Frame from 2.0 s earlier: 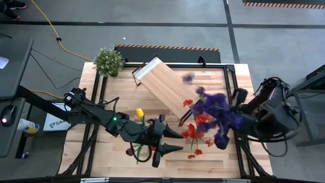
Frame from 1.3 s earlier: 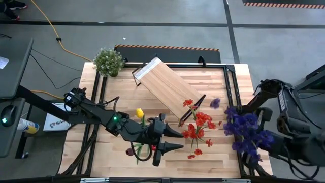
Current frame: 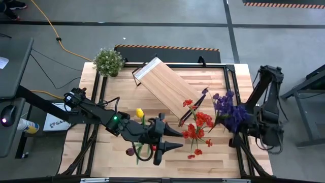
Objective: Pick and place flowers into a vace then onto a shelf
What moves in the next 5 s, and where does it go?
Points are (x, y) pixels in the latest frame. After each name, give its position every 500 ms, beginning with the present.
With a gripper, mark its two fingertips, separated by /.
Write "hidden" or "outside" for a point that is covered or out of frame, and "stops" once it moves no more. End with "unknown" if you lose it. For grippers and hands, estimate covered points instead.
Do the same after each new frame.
purple flower bunch: (227, 111) (222, 113) (216, 115) (213, 115) (212, 117) (210, 118) (208, 119) (207, 120) (207, 122) (206, 127) (206, 130)
robot's left gripper: (183, 135)/(183, 146) (178, 128)/(178, 139) (176, 127)/(176, 138) stops
robot's right gripper: (217, 118)/(217, 118) (214, 121)/(215, 120) (206, 120)/(206, 120) (205, 121)/(205, 120) (205, 121)/(205, 120) (203, 124)/(204, 122) (201, 126)/(201, 124) (201, 128)/(201, 126) (200, 129)/(201, 124) (202, 135)/(202, 126) (206, 139)/(204, 129)

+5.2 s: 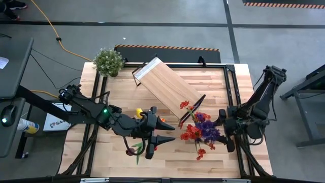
robot's left gripper: (175, 129)/(175, 140) (174, 129)/(175, 139) (173, 128)/(173, 139) (152, 136)/(148, 148) (121, 172)/outside outside (117, 182)/outside (118, 169)/(122, 177) (123, 162)/(127, 168) (128, 160)/(132, 168) (131, 156)/(136, 165)
robot's right gripper: (208, 138)/(206, 128) (213, 136)/(209, 125) (227, 133)/(220, 121) (245, 141)/(233, 128) (245, 140)/(233, 127) (243, 133)/(232, 121) (242, 133)/(231, 121) (241, 135)/(230, 123) stops

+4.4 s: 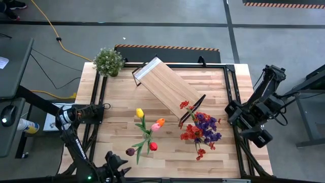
glass vase with tulips: (146, 135) (146, 135) (146, 135) (146, 135) (146, 135) (146, 135) (146, 135) (147, 135) (148, 134) (147, 132) (145, 128)
robot's left gripper: (127, 161)/(131, 168) (130, 157)/(135, 166) (130, 154)/(138, 166) (130, 153)/(137, 164) (133, 143)/(141, 153) (141, 136)/(148, 145) (142, 133)/(150, 142) (145, 129)/(153, 139) (146, 128)/(153, 135) (147, 129)/(152, 134) (147, 125)/(152, 131)

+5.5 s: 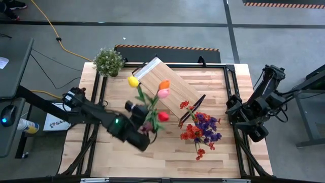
glass vase with tulips: (149, 108) (154, 72) (154, 65) (155, 57) (152, 57) stops
robot's left gripper: (150, 104)/(157, 109) (150, 74)/(158, 77) (149, 60)/(156, 61) (151, 63)/(158, 64) (149, 65)/(156, 66) (147, 65)/(156, 66) (147, 66)/(156, 67) (145, 66)/(159, 68) (146, 69)/(159, 74) (142, 77)/(155, 83) (142, 94)/(153, 104)
robot's right gripper: (235, 125)/(226, 113) (235, 125)/(226, 113) (237, 121)/(229, 109) (237, 121)/(229, 109) (237, 121)/(228, 109) (237, 121)/(228, 109) (237, 121)/(228, 109) (237, 121)/(228, 109) (236, 122)/(227, 110) (236, 123)/(227, 111) (227, 131)/(220, 120)

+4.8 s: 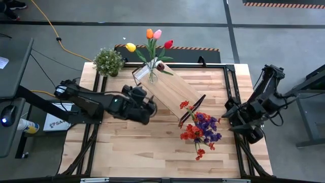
purple flower bunch: (207, 129) (207, 129) (207, 129) (207, 129) (207, 129) (207, 129) (207, 129) (206, 129) (205, 128) (203, 128) (196, 131)
glass vase with red flowers: (197, 130) (197, 130) (197, 130) (197, 130) (196, 130) (196, 130) (196, 130) (195, 130) (195, 129) (194, 129) (188, 128)
robot's left gripper: (142, 86)/(154, 94) (143, 105)/(153, 117) (144, 111)/(153, 124) (146, 113)/(154, 127) (145, 114)/(154, 128) (146, 118)/(153, 132) stops
robot's right gripper: (230, 129)/(222, 117) (245, 135)/(232, 127) (239, 149)/(233, 144) (227, 143)/(226, 136) (210, 143)/(211, 135) (203, 137)/(206, 129) (200, 136)/(203, 128) (198, 139)/(200, 131) (197, 140)/(199, 132) (195, 138)/(198, 130) (194, 139)/(196, 131)

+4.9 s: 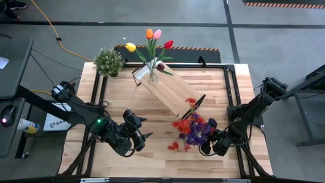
purple flower bunch: (197, 131) (196, 131) (196, 131) (196, 132) (196, 132) (196, 132) (196, 131) (195, 130) (196, 130) (198, 130) (206, 133)
robot's right gripper: (194, 139)/(197, 131) (193, 141)/(196, 133) (195, 144)/(197, 136) (194, 146)/(197, 134) (191, 144)/(194, 131) (187, 144)/(191, 131) (185, 140)/(189, 128) (184, 137)/(188, 126) (185, 134)/(187, 128) (185, 137)/(187, 132) (184, 146)/(184, 140)

